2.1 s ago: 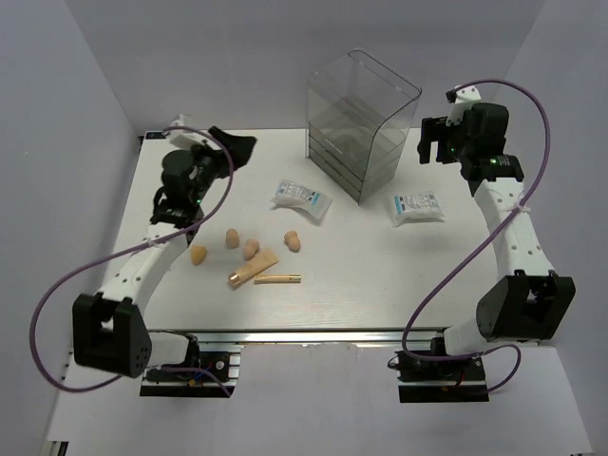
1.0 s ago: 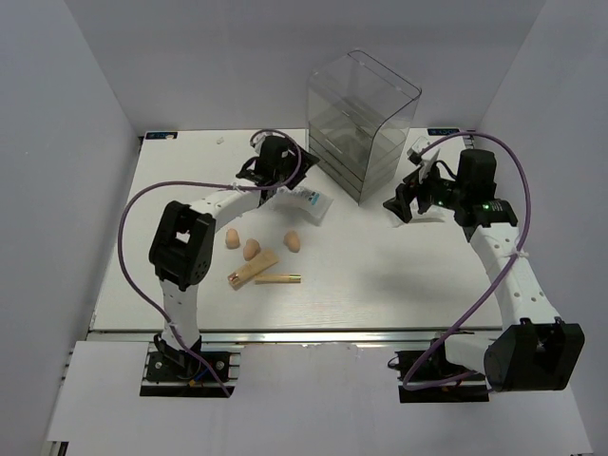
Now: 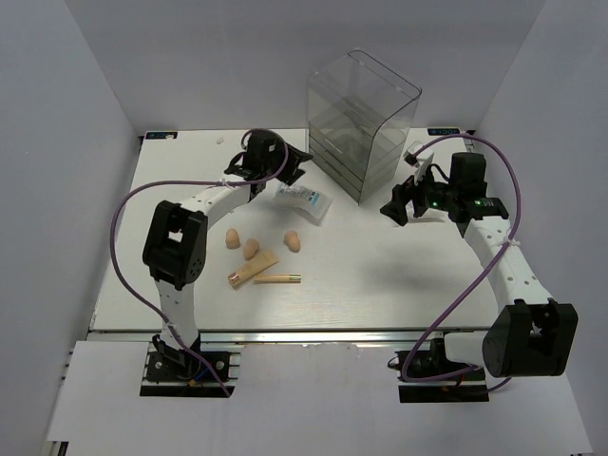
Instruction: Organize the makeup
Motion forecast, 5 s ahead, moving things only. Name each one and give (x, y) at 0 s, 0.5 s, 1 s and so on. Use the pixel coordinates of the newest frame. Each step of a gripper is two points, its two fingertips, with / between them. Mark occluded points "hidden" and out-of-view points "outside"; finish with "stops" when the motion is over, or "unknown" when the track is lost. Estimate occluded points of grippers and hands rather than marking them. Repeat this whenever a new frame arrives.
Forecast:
clear organizer lid: (351, 106) (351, 106) (352, 106) (353, 105) (354, 103) (352, 98) (352, 93) stops
robot's left gripper: (305, 171)/(311, 157) (325, 153)/(326, 146) (328, 144)/(328, 138) (331, 142)/(332, 137) (332, 139)/(332, 139) (317, 125)/(317, 125) (314, 116)/(315, 116) (314, 116)/(314, 116) (313, 114)/(313, 114) (313, 113)/(313, 113) (304, 125)/(310, 112)
robot's right gripper: (381, 209)/(399, 190) (381, 207)/(400, 188) (382, 207)/(401, 188) (382, 207)/(401, 188) (382, 207)/(401, 188) (370, 203)/(387, 180) (347, 147)/(362, 149) (338, 138)/(351, 141) (341, 160)/(357, 159) (341, 145)/(355, 145) (346, 144)/(351, 144)

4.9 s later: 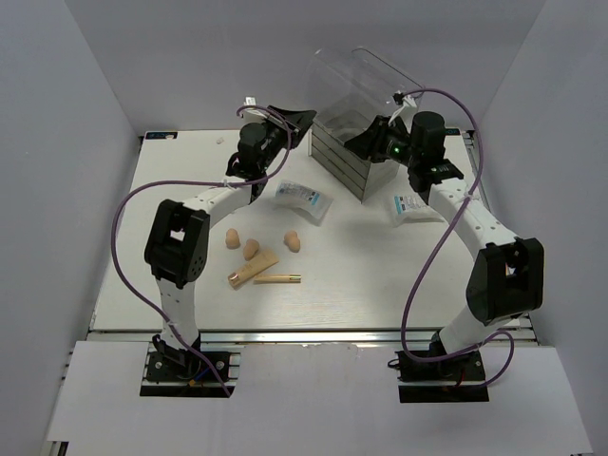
white and blue packet: (302, 199) (303, 201) (305, 202) (304, 202) (331, 142) (349, 136) (363, 139) (370, 138) stops
robot's left gripper: (310, 120)/(313, 111) (278, 165)/(288, 145) (277, 209)/(288, 191) (287, 197)/(287, 197) (311, 134)/(311, 134) (332, 119)/(332, 113) (334, 128)/(334, 128) (318, 156)/(322, 153) (316, 164)/(332, 164) (305, 145)/(308, 130) (316, 116)/(311, 104)

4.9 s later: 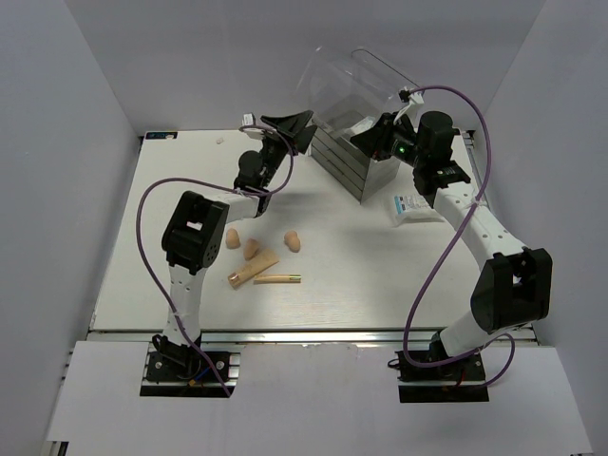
clear organizer lid: (351, 89) (351, 89) (351, 88) (352, 85) (353, 81) (357, 74) (359, 69) stops
white and blue packet: (417, 207) (417, 207) (417, 207) (417, 207) (417, 207) (381, 209) (326, 209) (311, 184) (316, 151) (337, 128) (341, 130)
robot's left gripper: (315, 125)/(311, 112) (319, 109)/(312, 98) (322, 105)/(316, 92) (321, 100)/(316, 82) (320, 89)/(314, 70) (321, 74)/(313, 54) (322, 65)/(314, 44) stops
robot's right gripper: (351, 138)/(354, 137) (348, 138)/(357, 136) (362, 207)/(378, 180) (410, 220)/(416, 194) (413, 216)/(413, 203) (405, 217)/(405, 217) (334, 204)/(334, 204) (311, 187)/(311, 187) (315, 155)/(315, 155) (337, 119)/(339, 114) (335, 139)/(341, 117)

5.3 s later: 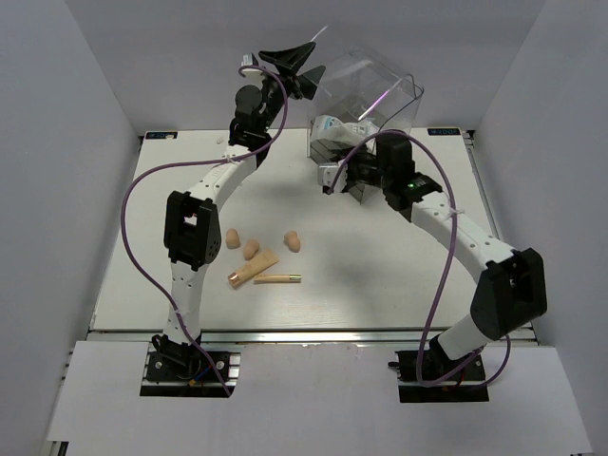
clear organizer lid: (360, 68) (357, 73) (357, 73) (357, 73) (357, 73) (356, 73) (356, 72) (352, 91) (353, 105) stops
white and blue packet: (340, 132) (339, 132) (339, 132) (343, 130) (359, 126) stops
robot's left gripper: (321, 65)/(312, 43) (319, 73)/(310, 52) (319, 73)/(310, 51) (319, 73)/(309, 51) (319, 72)/(309, 51) (317, 68)/(307, 47) (316, 67)/(306, 46) (314, 118)/(308, 97) (304, 146)/(308, 120) (318, 147)/(319, 139) (330, 162)/(332, 154)
robot's right gripper: (329, 158)/(329, 153) (334, 203)/(334, 198) (308, 169)/(309, 166) (323, 138)/(324, 136) (348, 127)/(348, 125) (330, 139)/(337, 123) (313, 177)/(313, 177) (330, 230)/(330, 230) (343, 243)/(343, 243) (378, 172)/(378, 172) (389, 169)/(389, 169)

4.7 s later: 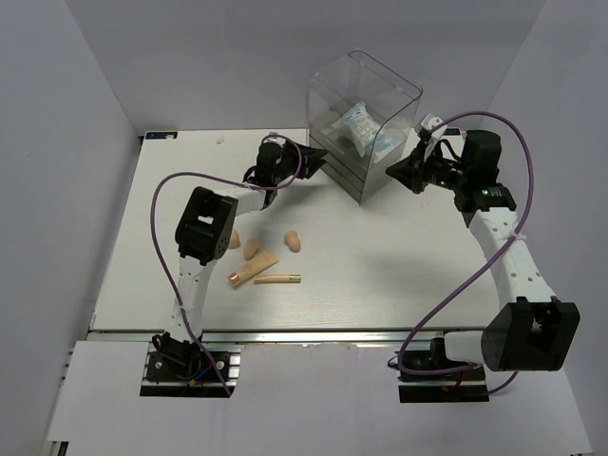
clear organizer drawer: (353, 152) (355, 151) (353, 153) (340, 162) stops
beige gourd-shaped makeup sponge: (293, 241) (293, 241) (293, 241) (293, 241) (293, 241) (293, 241) (295, 229) hidden hidden (336, 177) (332, 178)
orange teardrop makeup sponge: hidden hidden hidden hidden (198, 255) (198, 255) (198, 255) (198, 255) (198, 255) (199, 255) (208, 226)
robot's left gripper: (324, 160)/(326, 151) (331, 161)/(333, 153) (331, 156)/(331, 156) (310, 168)/(311, 167) (287, 175)/(296, 155) (187, 185)/(206, 165) (170, 238)/(196, 219) (178, 261)/(201, 240) (180, 263)/(203, 244) (181, 264)/(202, 250) (199, 242)/(199, 242)
robot's right gripper: (386, 169)/(386, 169) (390, 168)/(390, 168) (390, 168)/(390, 167) (360, 199)/(361, 197) (321, 233)/(323, 226) (284, 237)/(298, 227) (292, 242)/(295, 240) (313, 168)/(313, 167) (332, 177)/(341, 166) (324, 169)/(335, 155) (327, 175)/(337, 161)

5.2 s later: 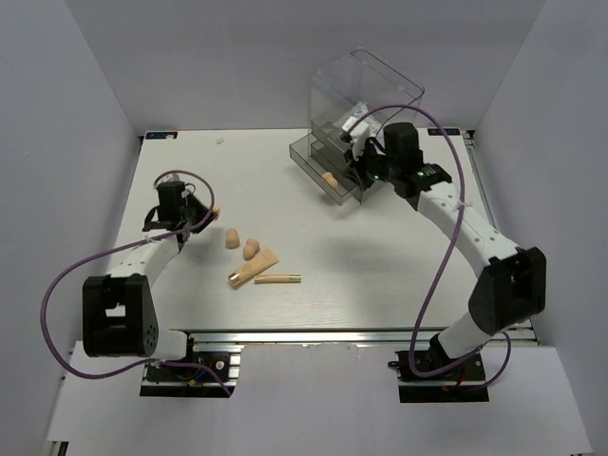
orange teardrop makeup sponge: (212, 213) (319, 139) (320, 139) (317, 146) (318, 150) (320, 167) (320, 164) (319, 162) (319, 162) hidden (319, 162)
beige gourd-shaped makeup sponge: (251, 249) (251, 249) (251, 249) (251, 249) (251, 249) (251, 249) (251, 249) (251, 249) (256, 238) (295, 160) hidden
robot's left gripper: (216, 215)/(216, 215) (318, 145)/(323, 140) (313, 153)/(323, 142) (302, 140)/(311, 131) (228, 175)/(245, 161) (183, 219)/(205, 198) (177, 237)/(201, 217) (191, 256)/(213, 236) (195, 253)/(216, 234) (209, 251)/(231, 234) (210, 249)/(232, 231)
robot's right gripper: (342, 172)/(342, 172) (354, 169)/(354, 169) (357, 168)/(357, 168) (345, 184)/(350, 178) (288, 263)/(286, 242) (261, 252)/(258, 233) (244, 250)/(241, 240) (249, 253)/(245, 242) (251, 247)/(251, 247) (301, 150)/(301, 150) (340, 158)/(340, 158)

